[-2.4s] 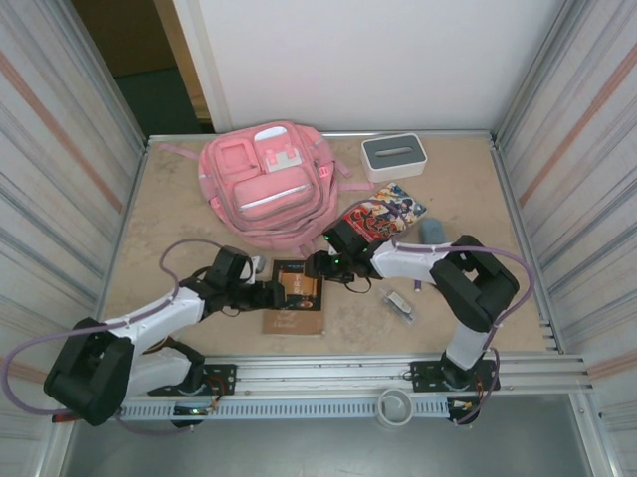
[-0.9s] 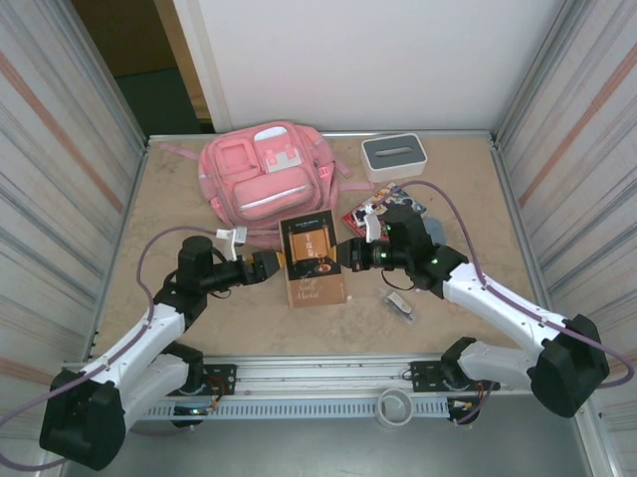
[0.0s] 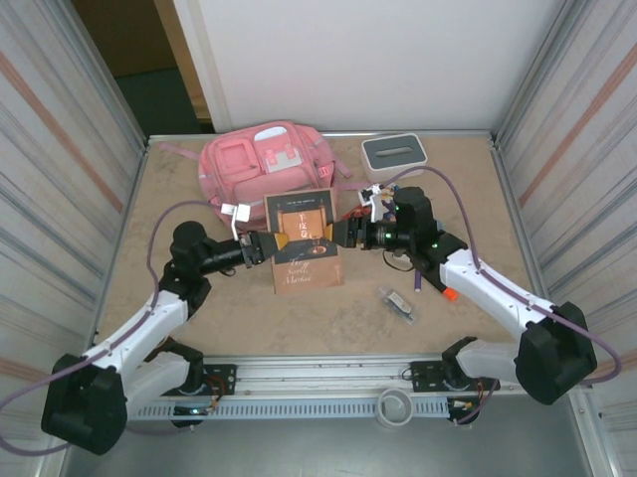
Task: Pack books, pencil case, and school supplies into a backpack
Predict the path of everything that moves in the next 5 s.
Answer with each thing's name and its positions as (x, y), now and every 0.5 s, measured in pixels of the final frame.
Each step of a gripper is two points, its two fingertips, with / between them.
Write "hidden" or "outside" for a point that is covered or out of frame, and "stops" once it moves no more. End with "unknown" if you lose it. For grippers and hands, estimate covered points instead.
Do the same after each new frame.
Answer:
pink backpack: (270, 186) (270, 186) (270, 186) (270, 186) (271, 188) (272, 190) (274, 193) (273, 194) (273, 196) (268, 198) (259, 200)
brown and black book: (304, 241) (305, 234) (339, 215) (378, 220) (360, 224) (342, 228) (324, 233) hidden hidden hidden hidden
robot's left gripper: (287, 238)/(288, 238) (287, 231)/(287, 233) (273, 204)/(287, 208) (274, 197)/(294, 213) (283, 199)/(292, 212) (286, 195)/(287, 196) (270, 165)/(271, 166) (271, 166)/(272, 167) (270, 161)/(271, 162) (256, 182)/(260, 183) (285, 186)/(303, 197)
robot's right gripper: (325, 227)/(337, 226) (316, 231)/(323, 225) (350, 208)/(351, 209) (389, 212)/(391, 214) (388, 219)/(390, 220) (368, 229)/(370, 230) (332, 223)/(334, 225) (291, 183)/(293, 185) (277, 173)/(287, 182) (342, 196)/(357, 204) (390, 214)/(409, 225)

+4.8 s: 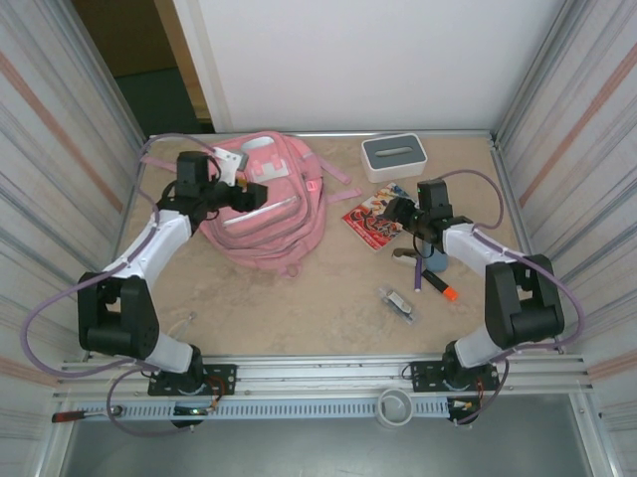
red comic book: (384, 216) (384, 216) (383, 215) (381, 215) (374, 210) (351, 198) (335, 193) (328, 195) (327, 197) (346, 198) (364, 200)
robot's left gripper: (250, 181)/(269, 188) (331, 196)/(349, 206) (349, 206)/(368, 215) (353, 216)/(366, 222) (342, 221)/(359, 229) (304, 186)/(322, 189) (320, 191)/(325, 191) (314, 194)/(315, 195) (309, 192)/(310, 192) (262, 187)/(284, 199) (264, 213)/(279, 233)
robot's right gripper: (391, 206)/(409, 216) (390, 217)/(408, 227) (392, 217)/(407, 226) (400, 213)/(403, 215) (394, 206)/(396, 207) (376, 181)/(377, 182) (357, 184)/(357, 184) (340, 195)/(357, 193) (327, 194)/(329, 193) (366, 189)/(368, 191) (371, 198)/(373, 199)

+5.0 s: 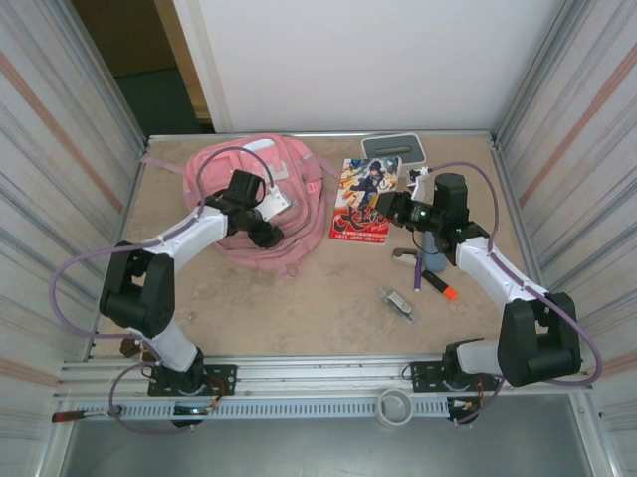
pink backpack: (256, 201) (257, 200) (264, 206) (271, 211) (273, 212) (275, 214) (270, 214) (263, 214) (266, 217) (269, 215) (279, 211)
red comic book: (364, 200) (364, 205) (339, 221) hidden hidden hidden hidden hidden hidden hidden hidden
robot's left gripper: (264, 213)/(280, 233) (271, 217)/(278, 226) (265, 185)/(266, 185) (268, 182)/(269, 182) (266, 178)/(267, 178) (265, 184)/(266, 184) (273, 202)/(274, 202) (294, 206)/(302, 205) (247, 192)/(276, 204) (232, 202)/(261, 216) (256, 212)/(279, 237)
robot's right gripper: (371, 197)/(373, 199) (371, 203)/(373, 205) (344, 221)/(347, 223) (297, 203)/(299, 205) (272, 195)/(282, 205) (316, 219)/(335, 223) (329, 232)/(333, 233) (336, 185)/(341, 187) (343, 202)/(363, 206) (325, 233)/(338, 234) (364, 195)/(373, 197)

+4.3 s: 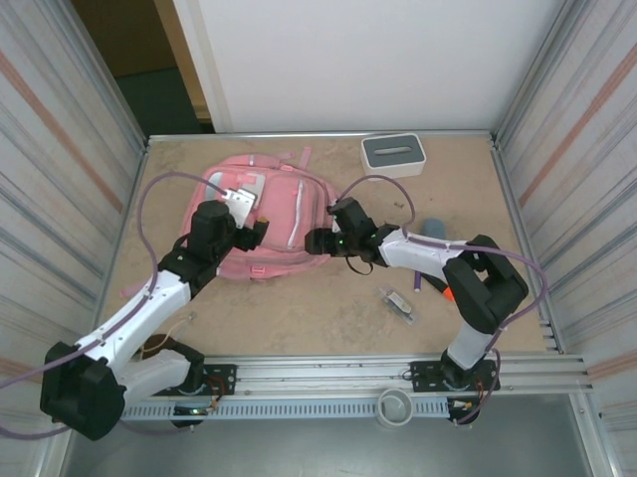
pink backpack: (265, 217) (275, 213) (285, 209) stops
robot's left gripper: (233, 203)/(263, 217) (244, 209)/(269, 228) (291, 239)/(300, 269) (296, 261)/(298, 284) (301, 257)/(303, 275) (302, 258)/(304, 273) (302, 262)/(304, 271) (301, 257)/(302, 258) (293, 250)/(294, 251) stops
robot's right gripper: (308, 238)/(329, 239) (355, 205)/(360, 206) (357, 207)/(372, 210) (359, 212)/(374, 216) (359, 215)/(375, 219) (361, 219)/(378, 223) (363, 224)/(381, 228) (362, 245)/(381, 244) (323, 263)/(337, 251) (308, 263)/(319, 252) (306, 253)/(308, 251)

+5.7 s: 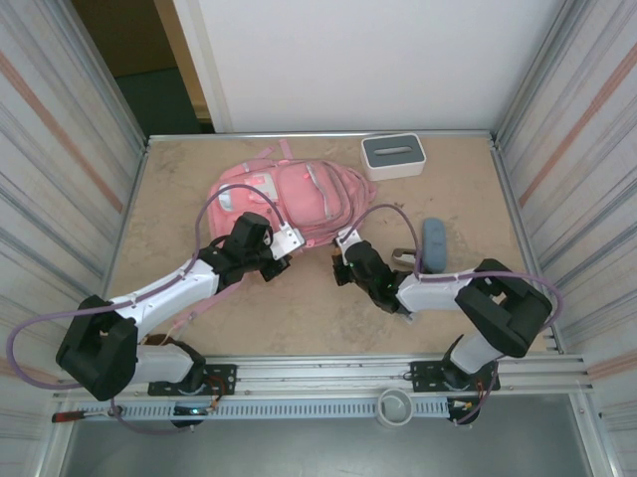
pink backpack: (286, 209) (285, 211) (286, 213) (287, 213) (284, 214) (278, 215) stops
robot's left gripper: (290, 250)/(291, 250) (290, 246)/(296, 258) (310, 249)/(317, 268) (315, 250)/(315, 253) (296, 248)/(298, 251) (287, 247)/(294, 261) (324, 239)/(331, 259) (327, 248)/(327, 249) (305, 249)/(306, 251) (304, 243)/(313, 264) (330, 249)/(334, 259)
robot's right gripper: (337, 249)/(337, 249) (338, 250)/(338, 250) (334, 253)/(334, 252) (338, 253)/(338, 253) (358, 237)/(358, 237) (356, 232)/(356, 232) (346, 242)/(346, 242) (353, 242)/(353, 242) (370, 225)/(370, 225) (356, 234)/(356, 234) (350, 238)/(350, 238)

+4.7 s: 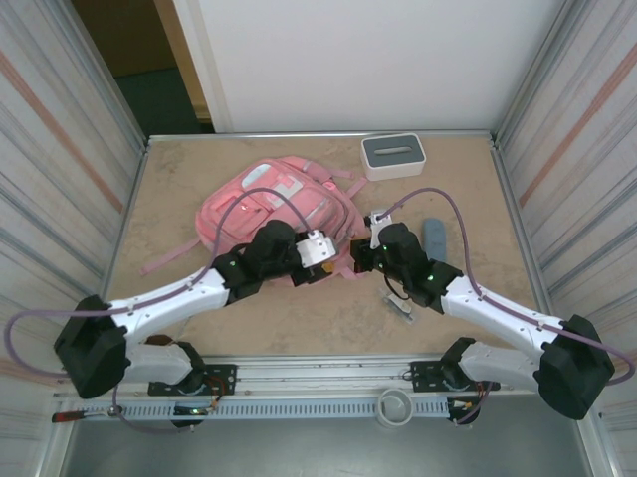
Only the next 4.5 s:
pink backpack: (279, 220) (278, 221) (275, 223) (275, 226) (275, 228) (277, 233) (277, 236) (276, 234) stops
robot's left gripper: (325, 241)/(333, 263) (331, 251)/(331, 253) (294, 247)/(297, 252) (319, 239)/(329, 259) (327, 249)/(328, 251) (299, 253)/(301, 258) (321, 245)/(331, 266) (323, 256)/(323, 256) (302, 254)/(302, 255) (306, 260)/(307, 261)
robot's right gripper: (352, 237)/(352, 237) (354, 237)/(354, 237) (353, 227)/(353, 227) (347, 233)/(347, 233) (351, 234)/(351, 234) (356, 225)/(356, 225) (346, 233)/(346, 233) (347, 232)/(347, 232) (347, 220)/(351, 219) (350, 202)/(371, 209)

